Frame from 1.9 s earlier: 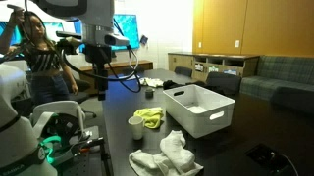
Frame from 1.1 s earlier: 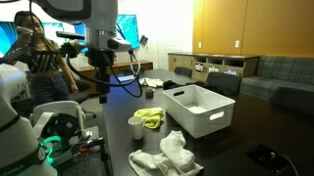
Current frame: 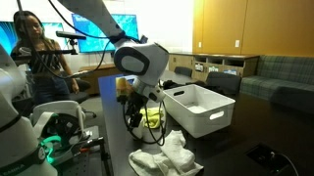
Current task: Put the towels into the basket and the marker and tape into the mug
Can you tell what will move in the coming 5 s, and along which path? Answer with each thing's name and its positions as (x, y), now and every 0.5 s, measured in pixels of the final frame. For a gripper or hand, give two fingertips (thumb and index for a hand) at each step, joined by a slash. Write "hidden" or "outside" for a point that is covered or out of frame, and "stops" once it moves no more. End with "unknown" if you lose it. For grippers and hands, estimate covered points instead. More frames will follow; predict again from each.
white towel: (166, 156) (166, 156) (166, 156) (166, 156) (166, 156) (166, 156) (167, 157) (167, 157) (170, 157) (175, 157) (172, 132)
hand on the left: (27, 51)/(30, 54) (24, 56)/(27, 59) outside outside outside outside outside outside outside (32, 41)/(36, 44) (45, 30)/(49, 33)
gripper: (130, 131)/(127, 117) (124, 137)/(125, 123) (126, 146)/(129, 130) (131, 152)/(136, 137) (133, 161)/(139, 147) (138, 165)/(144, 150) (138, 169)/(143, 153) (141, 166)/(144, 156) (147, 160)/(148, 159) (158, 155)/(158, 154) (169, 126)/(169, 126)

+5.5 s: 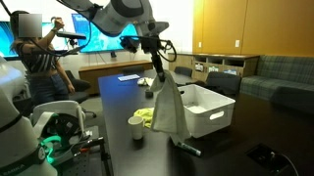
white towel: (169, 108) (168, 78) (170, 67) (170, 66) (172, 65) (189, 62) (195, 60) (195, 73) (195, 90) (195, 106) (195, 110)
green marker: (188, 149) (194, 141) (195, 139) stops
hand on the left: (58, 20)/(62, 22) (64, 16)/(69, 18) (76, 20)/(80, 22) (87, 24)/(91, 26) (97, 29)/(100, 31) (101, 33)/(105, 35) (102, 38)/(105, 40) (100, 42)/(103, 44) (81, 42)/(84, 44) (57, 41)/(61, 43) (40, 44)/(44, 46)
gripper: (164, 82)/(164, 82) (162, 45)/(162, 45) (164, 35)/(164, 35) (166, 34)/(166, 34) (168, 35)/(169, 35) (185, 31)/(185, 30) (193, 30)/(193, 30) (193, 39)/(192, 39) (195, 47)/(193, 46) (202, 57)/(197, 56) (201, 81)/(196, 76)

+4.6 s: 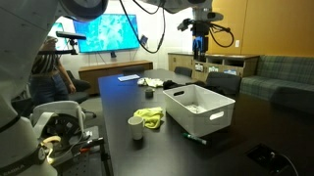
hand on the left: (53, 41)/(56, 43) (38, 44)/(41, 47) (28, 50)/(32, 52) (31, 56)/(35, 59) (38, 60)/(42, 63) (44, 64)/(48, 67) (46, 68)/(50, 70) (49, 70)/(53, 73) (52, 73)/(55, 75) (51, 75)/(55, 78) (51, 78)/(54, 80)
gripper: (203, 62)/(197, 60) (200, 86)/(196, 80) (187, 114)/(186, 104) (168, 136)/(173, 123) (168, 134)/(175, 122) (170, 131)/(178, 120) (173, 135)/(182, 125) (177, 137)/(186, 127) (181, 136)/(190, 127) stops

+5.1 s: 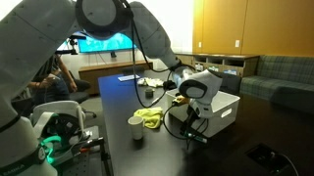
green marker: (196, 137) (196, 137) (196, 137) (196, 137) (196, 137) (196, 137) (195, 138) (194, 139) (192, 141) (190, 142) (183, 140)
hand on the left: (51, 78)/(54, 81) (48, 80)/(51, 83) (47, 81)/(51, 84) (45, 82)/(49, 85) (45, 82)/(48, 85) (45, 83)/(48, 86) (44, 83)/(47, 86) outside outside outside outside
gripper: (182, 135)/(189, 127) (183, 140)/(190, 132) (186, 142)/(194, 135) (186, 143)/(195, 136) (186, 144)/(195, 137) (186, 144)/(195, 137) (188, 143)/(195, 138) (189, 143)/(193, 140) (189, 143)/(192, 141) (188, 144)/(190, 142) (180, 145)/(182, 143)

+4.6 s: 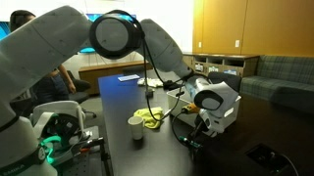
green marker: (190, 142) (181, 139) (172, 135) (159, 126) (146, 117) (136, 111) (136, 114) (133, 112) stops
gripper: (187, 145)/(189, 143) (178, 144)/(179, 142) (166, 136)/(167, 134) (150, 125)/(151, 123) (138, 118)/(137, 115) (134, 114)/(133, 111) (133, 118)/(134, 115) (129, 114)/(130, 111) (128, 111)/(129, 108) stops

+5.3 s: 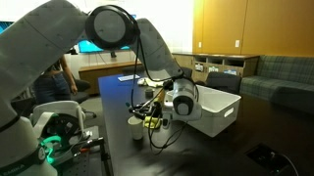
green marker: (133, 111) (135, 116) (136, 128) stops
hand on the left: outside outside outside outside outside (53, 54)/(56, 57) (51, 56)/(55, 59) (50, 58)/(54, 61) (50, 59)/(54, 62) (51, 62)/(55, 65) (48, 65)/(52, 68)
hand on the right: (77, 91)/(75, 94) (76, 91)/(75, 94) (76, 91)/(74, 94) (76, 91)/(74, 94) (77, 90)/(75, 94) (76, 89)/(74, 93) (73, 89)/(71, 92) (70, 88)/(68, 91) (68, 87)/(66, 91) stops
gripper: (129, 112)/(131, 110) (130, 115)/(132, 113) (130, 117)/(133, 113) (133, 119)/(139, 111) (142, 112)/(146, 104) (147, 100)/(147, 94) (156, 96)/(153, 90) (158, 100)/(153, 93) (156, 108)/(150, 103) (156, 110)/(149, 106) (159, 116)/(150, 112)

